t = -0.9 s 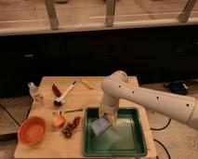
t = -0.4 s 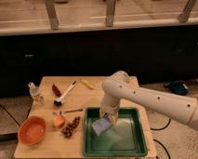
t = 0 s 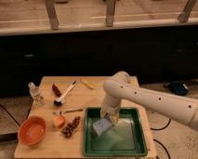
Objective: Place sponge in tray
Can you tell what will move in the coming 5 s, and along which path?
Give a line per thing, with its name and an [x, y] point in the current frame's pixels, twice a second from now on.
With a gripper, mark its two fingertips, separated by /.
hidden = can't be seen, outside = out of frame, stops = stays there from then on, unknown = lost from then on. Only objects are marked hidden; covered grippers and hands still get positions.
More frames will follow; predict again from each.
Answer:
blue sponge: [103, 126] [104, 126] [105, 127] [106, 127] [106, 127] [107, 128] [108, 128] [111, 127] [114, 127] stops
robot's right gripper: [109, 125]/[103, 121] [110, 125]/[103, 121] [110, 125]/[104, 121] [111, 125]/[105, 121] [112, 125]/[105, 122] [109, 123]/[108, 123] [110, 124]/[108, 123] [113, 124]/[111, 124] [116, 124]/[114, 124] [116, 125]/[114, 124] [120, 128]/[109, 122]

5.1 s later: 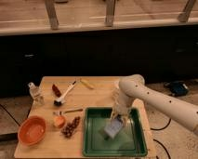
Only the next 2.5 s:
robot's right gripper: [122, 128]/[107, 122] [125, 130]/[104, 120] stops

